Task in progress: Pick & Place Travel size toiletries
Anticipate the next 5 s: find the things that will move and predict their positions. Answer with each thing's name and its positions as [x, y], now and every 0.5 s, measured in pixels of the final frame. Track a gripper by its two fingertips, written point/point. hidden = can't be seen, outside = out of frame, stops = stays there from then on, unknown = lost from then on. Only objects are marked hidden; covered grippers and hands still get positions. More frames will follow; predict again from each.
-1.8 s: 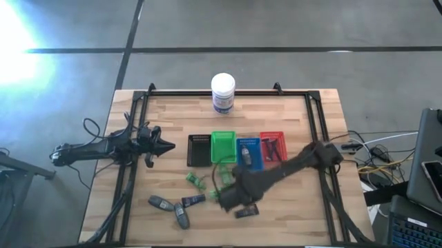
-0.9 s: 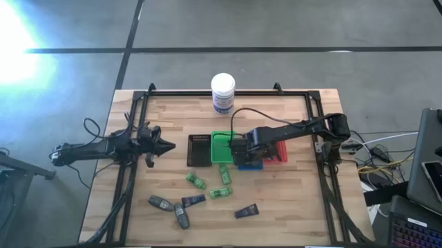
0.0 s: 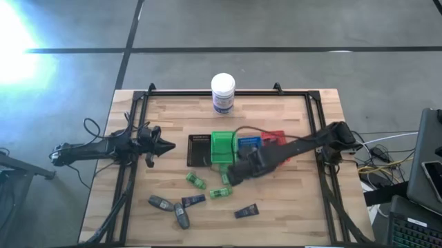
gray roll-on bottle: [161, 203] [161, 203] [161, 203] [161, 203] [161, 203] [161, 203] [161, 203] hidden hidden [168, 200] [183, 194]
robot's left gripper: [175, 145]/[174, 146] [174, 142]/[174, 143] [173, 139]/[172, 139] [171, 171]/[171, 171] [177, 189]/[178, 190] [165, 204]/[166, 210] [164, 198]/[158, 212] [161, 198]/[155, 213] [161, 199]/[157, 211] [164, 199]/[160, 209] [182, 177]/[181, 188]
robot's right gripper: [238, 174]/[251, 169] [244, 201]/[256, 190] [249, 207]/[258, 195] [247, 205]/[257, 194] [248, 204]/[259, 192] [251, 203]/[261, 191] [253, 206]/[263, 193] [262, 205]/[273, 193] [262, 206]/[274, 194] [261, 206]/[273, 195] [240, 195]/[251, 187]

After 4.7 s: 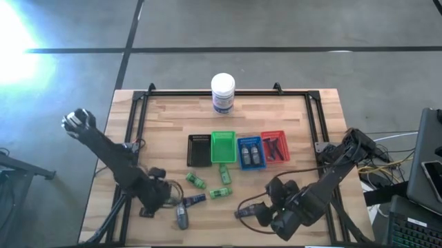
gray roll-on bottle: [168, 200] [193, 190] [217, 179] [223, 177] [223, 177] [224, 176] [235, 169] [247, 157] [248, 152] stops
robot's left gripper: [165, 195]/[163, 205] [194, 170]/[194, 181] [217, 167]/[217, 178] [223, 165]/[223, 177] [225, 166]/[225, 178] [225, 165]/[225, 178] [206, 154]/[208, 175] [185, 162]/[189, 179] [176, 183]/[175, 199] [179, 199]/[170, 216] [183, 208]/[171, 223]
robot's right gripper: [258, 204]/[270, 195] [229, 188]/[240, 180] [224, 183]/[234, 177] [223, 180]/[234, 173] [225, 177]/[232, 173] [226, 176]/[230, 174] [247, 167]/[252, 165] [253, 150]/[258, 149] [251, 153]/[260, 151] [248, 154]/[261, 149] [251, 158]/[264, 150]

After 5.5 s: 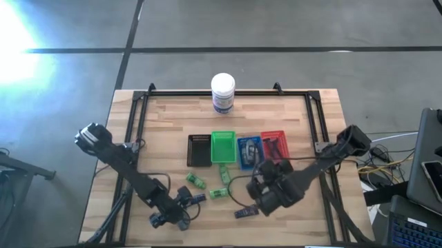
gray roll-on bottle: [181, 217] [182, 217] [193, 203] [211, 186] [220, 188] [220, 185] [222, 185] [240, 174] [255, 158] [255, 152] [256, 152]
robot's left gripper: [188, 212]/[175, 224] [186, 213]/[180, 220] [193, 197]/[190, 207] [207, 179]/[207, 189] [216, 179]/[215, 189] [218, 177]/[217, 188] [218, 176]/[218, 186] [206, 165]/[208, 185] [198, 161]/[201, 181] [196, 161]/[199, 181] [190, 172]/[188, 191]
robot's right gripper: [253, 176]/[265, 168] [251, 193]/[261, 186] [231, 202]/[240, 197] [217, 192]/[226, 187] [216, 190]/[226, 184] [216, 187]/[225, 183] [217, 185]/[223, 183] [237, 178]/[244, 176] [258, 157]/[266, 156] [255, 157]/[265, 156] [251, 158]/[264, 156]

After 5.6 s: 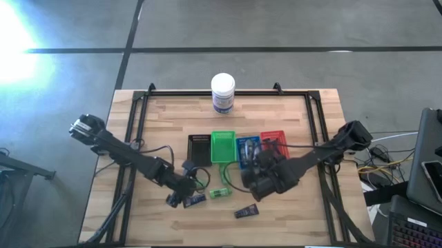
small green bottle: [196, 180] [196, 181] [197, 181] [198, 175] [197, 158] [198, 150] [200, 153] stops
robot's left gripper: [200, 182]/[192, 197] [203, 175]/[198, 186] [200, 177]/[195, 187] [197, 177]/[194, 183] [195, 159]/[199, 162] [197, 149]/[202, 149] [195, 148]/[203, 149] [195, 170]/[196, 179] [197, 188]/[197, 203] [216, 188]/[216, 204] [220, 185]/[221, 199]
robot's right gripper: [248, 168]/[261, 163] [248, 170]/[261, 165] [248, 170]/[262, 165] [249, 170]/[261, 165] [249, 169]/[261, 165] [248, 168]/[261, 163] [248, 170]/[262, 165] [249, 172]/[262, 166] [249, 174]/[263, 167] [252, 181]/[265, 173] [256, 182]/[270, 174]

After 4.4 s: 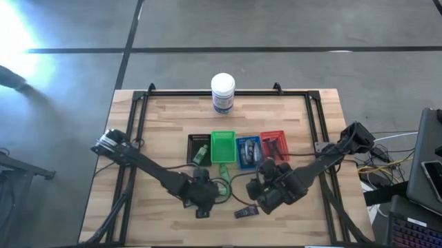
small green bottle: [220, 193] [222, 191] [219, 184] [205, 163] [195, 147] [196, 149] [196, 151] [196, 151] hidden hidden [196, 151]
robot's left gripper: [215, 188]/[215, 203] [219, 186]/[221, 200] [219, 188]/[219, 195] [203, 159]/[208, 161] [193, 147]/[199, 147] [194, 148]/[202, 150] [215, 175]/[221, 181] [228, 183]/[222, 192] [233, 172]/[224, 179] [229, 172]/[221, 178] [223, 179]/[218, 183]
robot's right gripper: [252, 179]/[264, 172] [256, 182]/[270, 174] [260, 180]/[271, 173] [266, 175]/[278, 169] [265, 176]/[278, 169] [264, 176]/[278, 169] [258, 182]/[270, 176] [264, 191]/[274, 184] [266, 189]/[279, 183] [268, 187]/[281, 181] [268, 186]/[281, 181]

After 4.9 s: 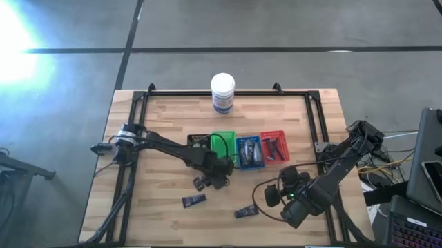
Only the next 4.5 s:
dark navy tube: [194, 200] [194, 200] [194, 200] [194, 200] [194, 200] [194, 200] [194, 200] hidden hidden [223, 144]
robot's left gripper: [225, 177]/[218, 182] [224, 158]/[226, 165] [200, 143]/[205, 144] [201, 141]/[208, 140] [207, 161]/[211, 168] [195, 191]/[196, 204] [199, 195]/[199, 207] [204, 197]/[204, 204] [217, 186]/[218, 190] [225, 141]/[228, 142]
robot's right gripper: [268, 187]/[281, 181] [268, 186]/[282, 181] [270, 181]/[285, 177] [272, 179]/[285, 176] [272, 180]/[286, 176] stops

